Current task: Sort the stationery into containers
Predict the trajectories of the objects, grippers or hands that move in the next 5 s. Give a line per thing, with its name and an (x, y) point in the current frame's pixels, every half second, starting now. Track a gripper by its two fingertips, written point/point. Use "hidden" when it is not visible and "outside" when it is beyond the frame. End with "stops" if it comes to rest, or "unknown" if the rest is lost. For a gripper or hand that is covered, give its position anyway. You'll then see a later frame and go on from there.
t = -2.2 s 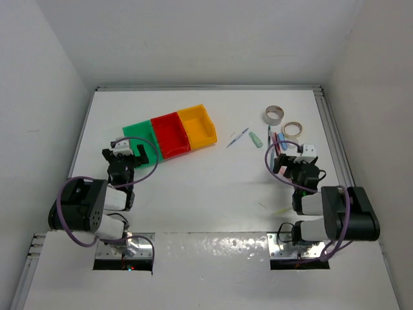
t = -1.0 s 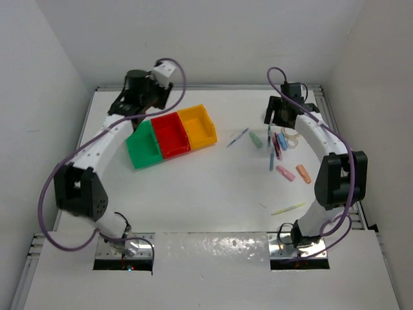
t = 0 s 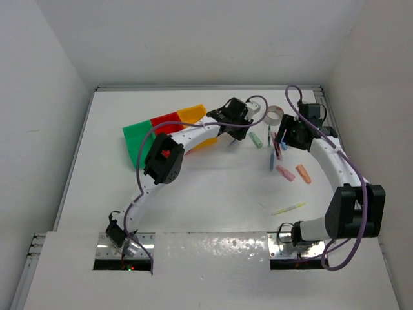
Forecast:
blue pen: (237, 138) (237, 138) (237, 138) hidden hidden (154, 97) (150, 94) stops
robot's left gripper: (244, 136)/(247, 137) (240, 137)/(242, 138) (240, 138)/(240, 138) (236, 124)/(236, 124) (168, 75)/(168, 75) (152, 96)/(152, 96) (151, 94)/(151, 94) stops
robot's right gripper: (276, 139)/(289, 143) (276, 140)/(290, 143) (278, 142)/(292, 146) (280, 135)/(290, 138) (235, 118)/(246, 120) (229, 133)/(237, 135) (233, 134)/(236, 135) (238, 136)/(238, 136) (241, 147)/(241, 147) (245, 163)/(251, 154) (238, 131)/(254, 134)

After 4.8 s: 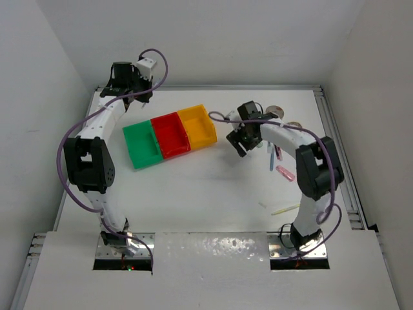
blue pen: (150, 95) (150, 95) (150, 95) (150, 95) (155, 94) (173, 94) (198, 101) (199, 97) stops
robot's left gripper: (153, 93)/(153, 93) (153, 92)/(153, 92) (152, 94)/(152, 94) (151, 94)/(152, 94) (151, 94)/(152, 94) (171, 91)/(171, 91) (201, 99)/(201, 99) stops
robot's right gripper: (240, 154)/(251, 145) (247, 146)/(249, 155) (248, 146)/(248, 153) (248, 151)/(248, 158) (249, 157)/(249, 157) (236, 117)/(236, 117) (221, 60)/(221, 60) (216, 68)/(216, 68) stops

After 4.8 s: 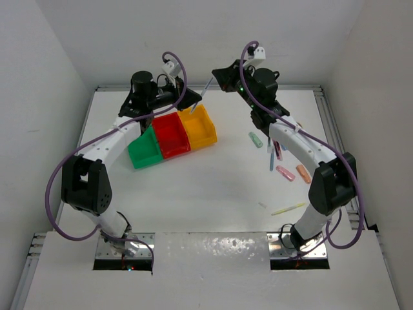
blue pen: (202, 96) (202, 96) (202, 95) (204, 93) (206, 95) (208, 99) (208, 101) (208, 104) (209, 106) (208, 121) (205, 122)
clear pen cap: hidden hidden hidden hidden (212, 75) (212, 80) (210, 83) (205, 85) (209, 91) hidden hidden
robot's left gripper: (202, 97)/(203, 97) (202, 97)/(202, 97) (204, 97)/(204, 98) (205, 92)/(205, 93) (208, 94)/(208, 95) (210, 98)/(210, 98) (210, 102)/(210, 102) (210, 105)/(210, 105) (210, 102)/(210, 102) (207, 92)/(210, 95) (173, 85)/(180, 90)
robot's right gripper: (214, 70)/(214, 70) (214, 72)/(214, 72) (214, 73)/(214, 73) (213, 72)/(213, 72) (212, 75)/(212, 75) (212, 83)/(212, 83) (209, 87)/(209, 87) (206, 90)/(207, 90) (204, 95)/(205, 94) (203, 110)/(203, 110) (197, 99)/(197, 99)

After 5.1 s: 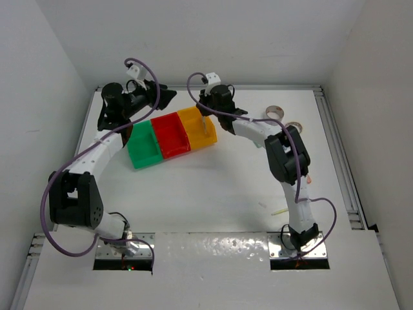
blue pen: (204, 121) (203, 126) (202, 126) (198, 132) stops
yellow pen: (288, 209) (288, 209) (288, 209) (288, 209) (288, 209) (288, 209) (289, 210) (291, 210) (291, 201) (290, 182) (239, 126)
robot's left gripper: (168, 87)/(175, 91) (157, 92)/(165, 95) (154, 90)/(162, 93) (152, 88)/(161, 91) (152, 88)/(160, 91) (151, 93)/(160, 96) (149, 98)/(158, 101) (146, 96)/(155, 98) (146, 95)/(155, 97) (152, 101)/(162, 104) (179, 108)/(188, 115)
robot's right gripper: (198, 104)/(198, 104) (196, 113)/(197, 113) (195, 114)/(196, 114) (194, 118)/(196, 117) (194, 106)/(204, 103) (272, 174)/(281, 180) (289, 204)/(296, 215) (288, 205)/(292, 210) (291, 205)/(291, 205) (291, 179)/(291, 179) (214, 94)/(214, 94)

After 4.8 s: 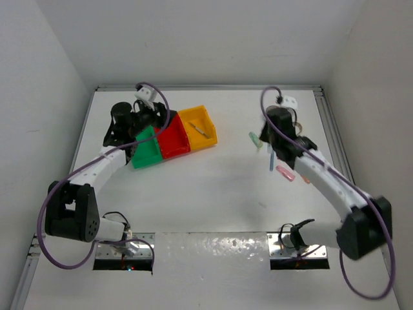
yellow pen: (263, 137) (208, 112) (185, 104) (183, 107) (172, 110) (165, 114) (163, 114) (163, 114) (163, 114) (170, 114) (182, 115)
robot's left gripper: (168, 106)/(177, 112) (181, 111)/(190, 116) (183, 107)/(189, 109) (188, 109)/(188, 110) (174, 110)/(174, 110) (170, 111)/(171, 112) (168, 111)/(169, 112) (167, 111)/(168, 111) (167, 111)/(167, 111) (172, 113)/(173, 114) (187, 116)/(188, 116)
robot's right gripper: (263, 130)/(263, 130) (188, 95)/(188, 95) (184, 102)/(184, 102) (185, 104)/(186, 104) (229, 128)/(238, 126) (253, 193)/(259, 189) (256, 204)/(261, 199) (259, 207)/(263, 203) (262, 206)/(262, 206) (240, 153)/(240, 153) (209, 89)/(209, 89)

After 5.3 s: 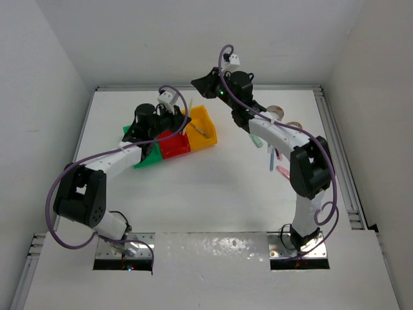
robot's right gripper: (194, 81)/(194, 81) (192, 86)/(192, 86) (192, 91)/(192, 91) (192, 91)/(192, 91) (192, 91)/(192, 91) (193, 92)/(193, 92) (192, 90)/(192, 90) (190, 92)/(190, 92) (191, 92)/(191, 92) (191, 84)/(191, 84) (192, 92)/(192, 92)

